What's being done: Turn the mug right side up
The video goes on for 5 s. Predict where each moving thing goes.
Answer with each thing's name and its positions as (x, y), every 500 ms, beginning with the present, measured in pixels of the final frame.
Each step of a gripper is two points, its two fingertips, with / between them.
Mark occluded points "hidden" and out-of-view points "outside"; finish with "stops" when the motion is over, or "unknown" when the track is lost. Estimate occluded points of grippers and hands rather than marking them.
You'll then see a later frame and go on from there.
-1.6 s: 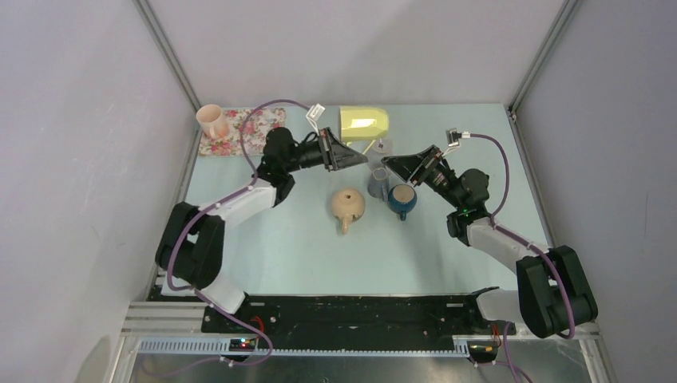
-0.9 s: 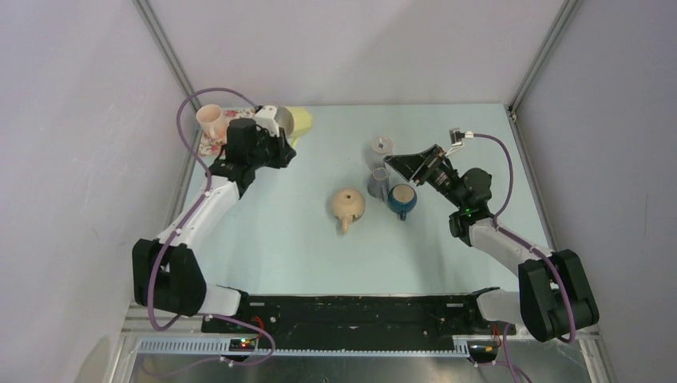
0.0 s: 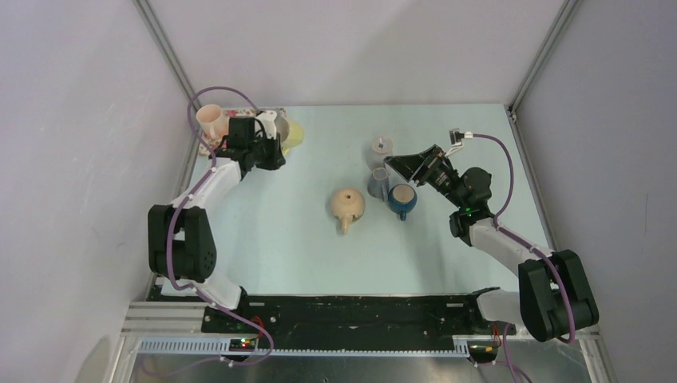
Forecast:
yellow mug: (288, 132) (289, 132) (291, 131) (292, 131) (292, 131) (293, 131) (288, 126) (273, 116) (249, 115) (241, 117) (240, 119)
robot's left gripper: (281, 160)/(284, 161) (282, 158)/(285, 158) (284, 159)/(287, 159) (284, 159)/(287, 160) (284, 159)/(288, 160) (285, 159)/(288, 160) (284, 159)/(287, 159) (265, 139)/(268, 139) (249, 143)/(253, 143) (241, 145)/(244, 145) (239, 147)/(242, 147)

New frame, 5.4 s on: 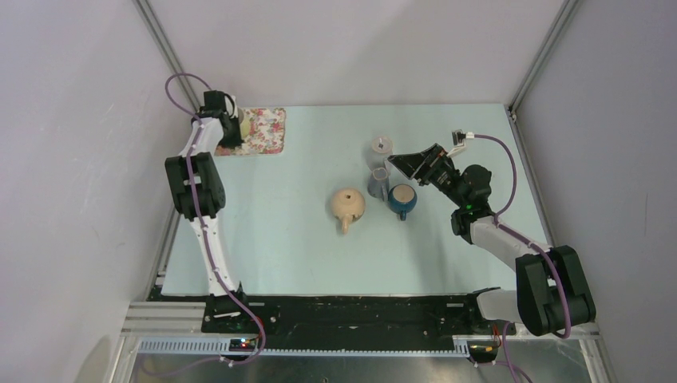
robot's left gripper: (236, 147)/(239, 146) (229, 143)/(246, 141) (225, 127)/(252, 124) (279, 136)/(305, 148) (284, 149)/(309, 161) (287, 150)/(308, 161) (288, 151)/(308, 161) (292, 153)/(305, 159) (299, 157)/(299, 157) stops
robot's right gripper: (390, 156)/(399, 160) (390, 156)/(399, 159) (392, 155)/(401, 158) (393, 154)/(402, 157) (398, 151)/(407, 155) stops

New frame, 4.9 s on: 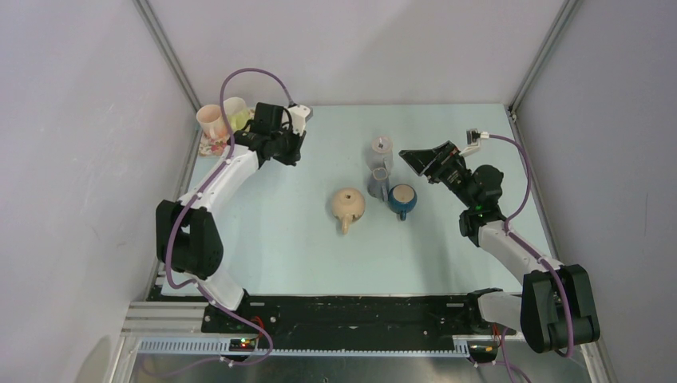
robot's left gripper: (300, 158)/(300, 158) (301, 159)/(301, 159) (301, 160)/(301, 160) (301, 160)/(301, 160) (302, 160)/(302, 160) (325, 178)/(333, 186) (338, 198)/(355, 220) (338, 200)/(355, 221) (325, 198)/(343, 215) (334, 204)/(348, 216) (341, 210)/(344, 212)

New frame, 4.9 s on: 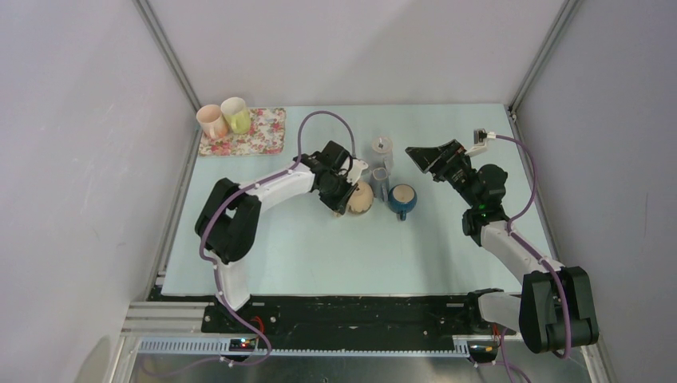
round tan mug: (358, 198) (358, 197) (359, 196) (360, 196) (354, 189) (353, 157) (360, 134) (368, 129) (377, 132) (386, 137) (390, 140)
robot's left gripper: (341, 210)/(343, 212) (341, 210)/(343, 212) (341, 209)/(343, 211) (343, 206)/(346, 208) (336, 198)/(339, 200) (333, 174)/(336, 176) (347, 145)/(349, 147) (358, 151)/(359, 151) (363, 150)/(363, 150) (379, 161)/(379, 161) (384, 165)/(383, 164)
robot's right gripper: (408, 148)/(418, 154) (408, 148)/(418, 153) (409, 147)/(420, 153) (411, 146)/(421, 152) (411, 146)/(421, 151) (395, 156)/(405, 158) (385, 165)/(392, 162) (380, 172)/(384, 165) (375, 174)/(378, 168) stops

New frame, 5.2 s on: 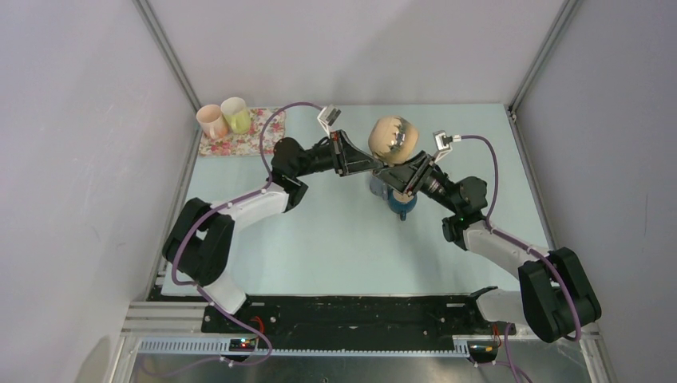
round tan mug: (392, 142) (392, 142) (392, 143) (390, 145) (382, 149) (355, 142) (331, 145) (313, 156) (312, 163) (306, 166) (305, 169)
robot's left gripper: (384, 164)/(384, 164) (384, 163)/(384, 163) (386, 164)/(383, 165) (357, 153)/(366, 151) (316, 135)/(331, 132) (211, 137)/(231, 130) (188, 173)/(206, 162) (192, 169)/(214, 161) (213, 166)/(240, 165) (221, 166)/(248, 168) (231, 167)/(258, 172)
robot's right gripper: (374, 170)/(375, 168) (375, 169)/(376, 168) (376, 171)/(377, 170) (376, 173)/(377, 172) (370, 178)/(371, 177) (350, 173)/(351, 173) (329, 156)/(331, 155) (324, 174)/(327, 172) (325, 177)/(329, 175) (316, 179)/(319, 177) (289, 201)/(306, 191)

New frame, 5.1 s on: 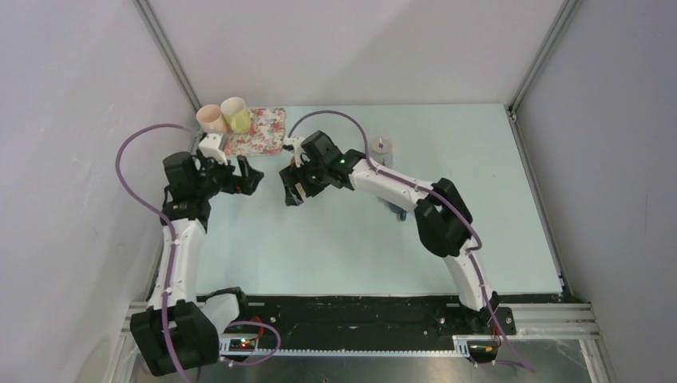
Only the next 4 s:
round tan mug: (305, 169) (305, 169) (306, 169) (306, 168) (306, 161) (307, 155) (293, 138) (279, 121) (271, 114)
robot's left gripper: (236, 168)/(262, 173) (282, 180)/(306, 194) (289, 188)/(310, 197) (295, 179)/(311, 184) (302, 186)/(310, 189) (298, 173)/(300, 174) (267, 115)/(270, 115) (269, 127)/(271, 128) (268, 127)/(275, 128)
robot's right gripper: (288, 202)/(306, 190) (355, 173)/(373, 160) (370, 174)/(387, 159) (371, 178)/(388, 163) (374, 181)/(390, 164) (384, 182)/(400, 167) stops

